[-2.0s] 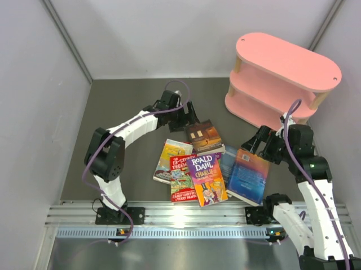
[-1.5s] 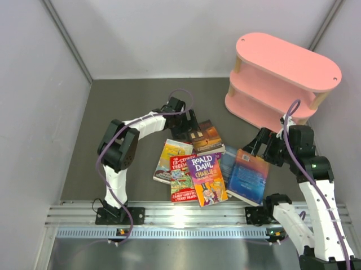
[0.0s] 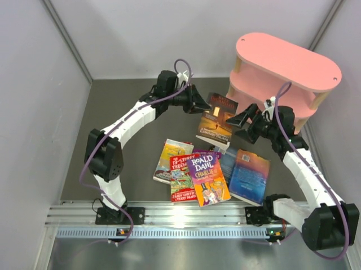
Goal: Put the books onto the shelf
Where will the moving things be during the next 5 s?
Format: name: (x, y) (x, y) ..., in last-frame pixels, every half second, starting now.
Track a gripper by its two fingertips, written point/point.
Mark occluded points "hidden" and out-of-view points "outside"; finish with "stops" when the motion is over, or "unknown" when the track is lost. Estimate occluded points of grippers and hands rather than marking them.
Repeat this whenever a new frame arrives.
brown paperback book: (217, 120) (233, 86) (249, 52) (264, 20) (265, 34) (267, 43) (269, 47) stops
robot's left gripper: (210, 110)/(211, 109) (212, 108)/(212, 107) (189, 102)/(199, 95) (167, 129)/(180, 121) (157, 128)/(171, 121) (157, 129)/(171, 121) (159, 131)/(173, 123) (159, 142)/(174, 135) (169, 170)/(184, 165) (182, 173)/(197, 169) (199, 167)/(199, 167)
robot's right gripper: (226, 121)/(235, 132) (222, 117)/(223, 118) (243, 59)/(244, 60) (265, 20)/(266, 22) (268, 36)/(268, 38) (270, 34)/(272, 47) (273, 39)/(283, 56) (274, 65)/(289, 80) (222, 157)/(237, 166) (210, 168)/(223, 175) (209, 170)/(221, 177)

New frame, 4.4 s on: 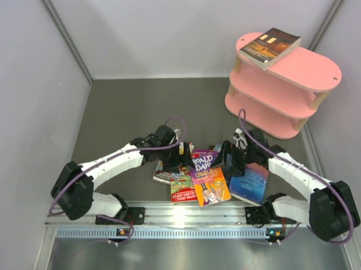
orange and purple Roald Dahl book: (208, 179) (211, 181) (214, 168) (215, 143) (212, 132) (206, 119) (202, 113) (204, 111) (223, 76) (253, 36) (270, 39)
robot's left gripper: (180, 172)/(195, 169) (197, 168)/(199, 168) (198, 157)/(200, 156) (199, 128)/(201, 128) (195, 117)/(197, 116) (184, 95)/(184, 94) (185, 99)/(185, 98) (189, 100)/(189, 99) (184, 93)/(193, 84) (156, 106)/(171, 100) (150, 116)/(166, 110)
robot's right gripper: (211, 167)/(224, 174) (209, 170)/(221, 177) (211, 155)/(224, 161) (210, 129)/(223, 135) (209, 123)/(218, 128) (211, 124)/(215, 128) (209, 120)/(209, 121) (204, 115)/(204, 115) (215, 91)/(216, 91) (256, 32)/(257, 33) (268, 42)/(269, 44)

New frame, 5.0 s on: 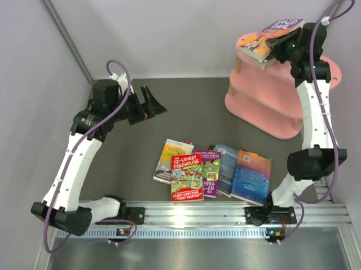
red Treehouse book: (187, 178) (187, 178) (187, 178) (187, 178) (189, 177) (194, 176) (199, 175) (239, 65) (270, 17) (272, 28) (271, 35)
robot's left gripper: (150, 116)/(166, 110) (151, 118)/(166, 112) (152, 125)/(167, 119) (163, 165)/(179, 160) (172, 178)/(186, 171) (180, 177)/(183, 175) (177, 171)/(183, 168) (168, 158)/(177, 155) (166, 161)/(175, 157) (165, 157)/(174, 154) (165, 157)/(174, 154)
robot's right gripper: (268, 42)/(269, 44) (274, 36)/(281, 53) (284, 49)/(296, 66) (205, 143)/(219, 149) (188, 167)/(201, 171) (190, 168)/(201, 171) (203, 171)/(205, 172) (226, 58)/(227, 58) (277, 17)/(277, 19) (282, 29)/(283, 31) (280, 34)/(281, 39)

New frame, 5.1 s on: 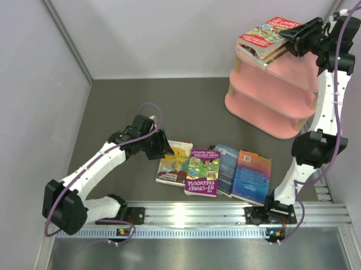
red Treehouse book: (270, 35) (263, 34) (261, 34) (261, 34) (261, 34) (261, 34) (252, 34) (223, 68) (210, 85) stops
robot's left gripper: (165, 157)/(174, 154) (165, 157)/(174, 154) (170, 137)/(178, 135) (187, 56)/(187, 56) (198, 40)/(198, 40) (197, 41)/(197, 32) (196, 63)/(198, 53) (188, 70)/(194, 60) (182, 90)/(193, 81) (192, 85)/(200, 75) (188, 83)/(197, 74)
robot's right gripper: (280, 33)/(281, 41) (284, 36)/(288, 48) (287, 46)/(292, 58) (290, 61)/(291, 62) (292, 63)/(292, 64) (271, 13)/(278, 27) (257, 30)/(265, 46) (245, 31)/(254, 43) (219, 53)/(232, 60) (237, 118)/(252, 123) (241, 129)/(257, 135)

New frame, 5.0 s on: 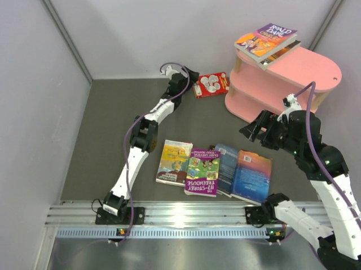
red Treehouse book: (210, 85) (212, 85) (219, 84) stops
robot's left gripper: (188, 83)/(197, 74) (191, 84)/(200, 76) (201, 85)/(201, 85) (194, 95)/(194, 95) (174, 99)/(184, 92) (187, 88)/(193, 78) (169, 112)/(178, 102) (156, 117)/(169, 109) (156, 122)/(168, 114) (158, 125)/(170, 117) (154, 122)/(166, 114)
robot's right gripper: (241, 129)/(257, 135) (238, 133)/(255, 138) (238, 136)/(255, 141) (231, 134)/(248, 138) (216, 95)/(233, 99) (218, 118)/(235, 121) (197, 79)/(209, 83) (210, 84)/(223, 86) (197, 90)/(207, 93) (177, 106)/(185, 108) (204, 58)/(207, 61)

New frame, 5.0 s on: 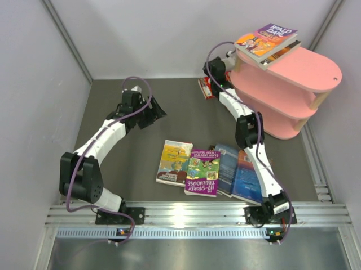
brown paperback book: (270, 48) (276, 46) (273, 48) (272, 48) (273, 48) (275, 48) (274, 48) (275, 49) stops
orange and purple Roald Dahl book: (266, 42) (274, 38) (270, 41) (269, 42) (270, 41) (271, 41) (271, 41) (272, 41) stops
red Treehouse book: (216, 85) (216, 86) (213, 87) (213, 87) (211, 87) (208, 89) (208, 89) (207, 89) (207, 89) (203, 91) (195, 94)
pink three-tier shelf: (280, 84) (285, 83) (282, 85) (282, 86) (283, 86) (285, 86) (285, 86) (285, 86) stops
robot's left gripper: (153, 122)/(165, 114) (150, 116)/(162, 109) (154, 120)/(164, 112) (154, 119)/(164, 111) (151, 118)/(161, 109) (147, 117)/(157, 107) (148, 117)/(158, 108) (146, 118)/(155, 109) (139, 114)/(147, 104) (142, 116)/(150, 106) (145, 118)/(152, 108)
robot's right gripper: (206, 63)/(208, 65) (207, 83)/(208, 84) (175, 116)/(175, 116) (196, 73)/(199, 75) (220, 76)/(220, 76) (176, 107)/(177, 108) (195, 70)/(205, 77) (223, 63)/(229, 67) (219, 88)/(224, 90) (212, 94)/(217, 94) (191, 108)/(195, 108)

